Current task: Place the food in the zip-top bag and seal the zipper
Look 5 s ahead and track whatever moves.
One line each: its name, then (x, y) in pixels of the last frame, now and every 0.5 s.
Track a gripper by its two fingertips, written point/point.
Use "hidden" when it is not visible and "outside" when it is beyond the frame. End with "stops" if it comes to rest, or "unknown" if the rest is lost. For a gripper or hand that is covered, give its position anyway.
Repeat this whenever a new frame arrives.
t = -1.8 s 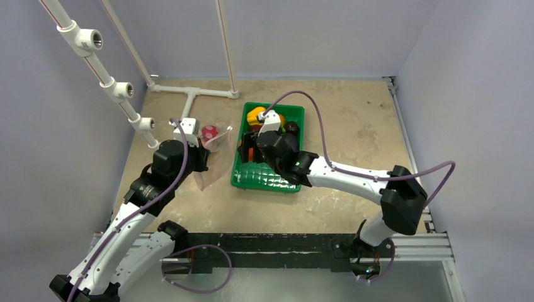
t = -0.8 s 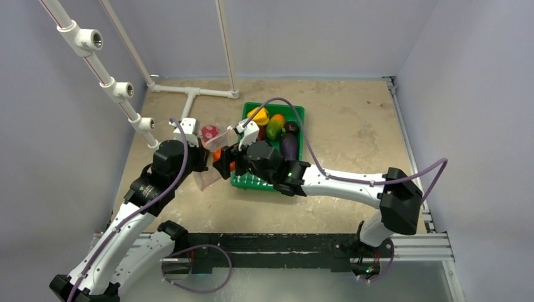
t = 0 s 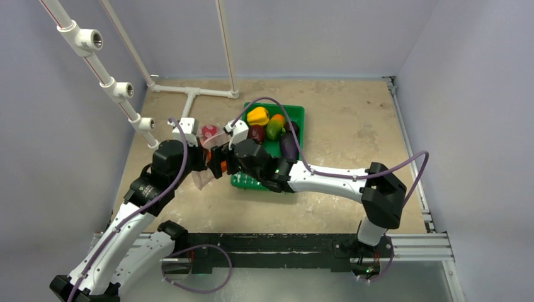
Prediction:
bright red fruit: (209, 133) (209, 133) (209, 133) (209, 133) (210, 133) (210, 133) (214, 137) (213, 148) (216, 155) (214, 150) (203, 153)
robot's left gripper: (208, 150)/(208, 150) (208, 149)/(208, 149) (207, 149)/(207, 149) (206, 149)/(206, 149) (207, 149)/(207, 149) (207, 149)/(207, 149) (205, 149)/(205, 149) (192, 144)/(192, 144) (190, 148)/(190, 148) (190, 137)/(190, 137) (188, 129)/(188, 129)
robot's right gripper: (208, 163)/(227, 153) (206, 166)/(225, 155) (205, 165)/(226, 152) (204, 164)/(226, 151) (206, 161)/(227, 152) (215, 163)/(227, 160) (223, 159)/(223, 159) (230, 138)/(230, 138) (231, 129)/(231, 129) (230, 128)/(230, 128) (226, 131)/(226, 131)

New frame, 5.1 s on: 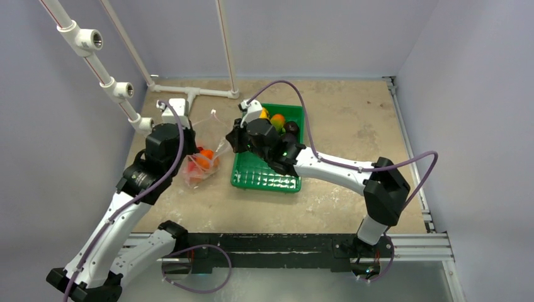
purple eggplant: (290, 151) (290, 151) (290, 151) (290, 151) (288, 151) (287, 151) (284, 146) (273, 128) (250, 125) (232, 131) (220, 132)
robot's left gripper: (193, 131)/(193, 131) (199, 138)/(199, 138) (199, 139)/(199, 139) stops
robot's right gripper: (227, 135)/(227, 135) (227, 132)/(236, 130) (252, 119)/(272, 118) (269, 130)/(293, 130) (273, 144)/(295, 142) (275, 149)/(295, 147) (274, 143)/(292, 142) (262, 120)/(280, 119) (238, 123)/(254, 117) (221, 131)/(235, 124) (210, 128)/(223, 123)

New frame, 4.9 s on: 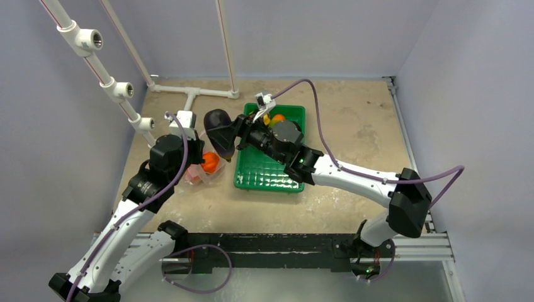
orange fruit: (209, 161) (209, 161) (209, 161) (209, 161) (209, 162) (210, 161) (210, 161) (210, 161) (210, 160) (217, 159) (222, 159)
purple eggplant: (219, 133) (221, 131) (222, 134) (220, 139) (217, 148) (213, 163) stops
robot's left gripper: (203, 141)/(203, 141) (203, 141)/(203, 141) (203, 141)/(203, 141) (203, 141)/(203, 141) (203, 141)/(203, 141) (203, 141)/(203, 141) (203, 141)/(203, 141) (203, 141)/(203, 141) (203, 141)/(203, 141) (197, 141)/(197, 141) (178, 131)/(178, 131)
robot's right gripper: (210, 130)/(223, 124) (214, 124)/(226, 122) (215, 127)/(227, 129) (213, 132)/(226, 135) (209, 135)/(226, 137) (213, 130)/(232, 131) (216, 136)/(235, 135) (223, 143)/(238, 142) (229, 151)/(230, 151) (228, 144)/(228, 144) (227, 130)/(227, 130)

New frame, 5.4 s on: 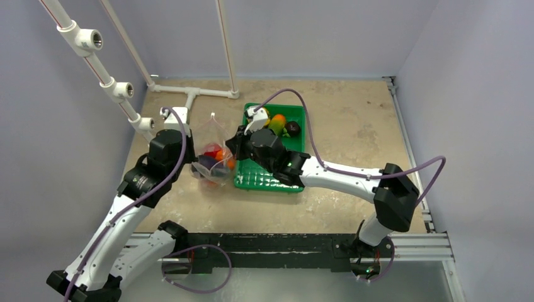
dark red apple: hidden hidden hidden hidden (258, 136) (258, 136) (258, 136) (258, 136) (257, 136) (257, 135) (252, 127)
robot's left gripper: (191, 142)/(191, 142) (194, 130)/(194, 130) (199, 133)/(199, 133) (201, 136)/(201, 136) (203, 138)/(203, 138) stops
robot's right gripper: (227, 141)/(227, 141) (224, 142)/(224, 142) (223, 142)/(225, 141) (242, 119)/(255, 118) (254, 115)/(275, 114) (247, 128)/(269, 124) (249, 131)/(269, 126) (249, 129)/(269, 125) (248, 136)/(266, 131) (250, 135)/(266, 131) (244, 121)/(262, 118)

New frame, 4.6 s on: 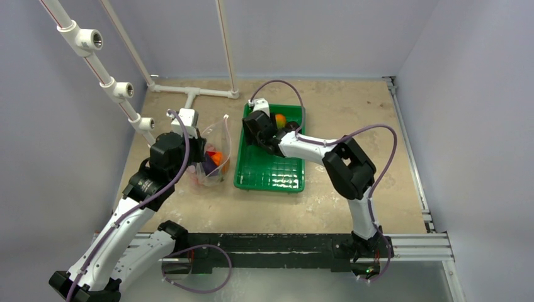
dark red apple: (256, 133) (251, 125) (242, 123) (226, 134) (218, 145) (219, 154) stops
robot's right gripper: (250, 134)/(267, 131) (242, 120)/(261, 117) (238, 119)/(258, 114) (219, 134)/(240, 127) (209, 145)/(228, 136) (205, 146)/(229, 135) (216, 133)/(243, 125) (258, 110)/(284, 109) (279, 117)/(303, 115) (281, 123)/(302, 120) (281, 125)/(301, 122)

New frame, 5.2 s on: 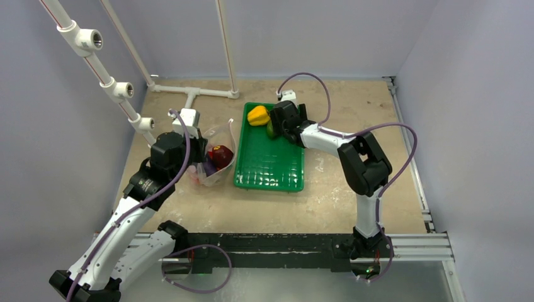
dark purple mangosteen: hidden hidden hidden hidden (270, 116) (248, 125) (228, 142) (215, 154) (213, 167) stops
robot's right gripper: (281, 125)/(300, 122) (283, 127)/(298, 125) (284, 127)/(298, 124) (281, 114)/(295, 112) (263, 115)/(279, 111) (243, 125)/(259, 116) (222, 150)/(235, 138) (211, 153)/(228, 138) (212, 148)/(234, 131) (239, 116)/(263, 111) (261, 108)/(285, 108)

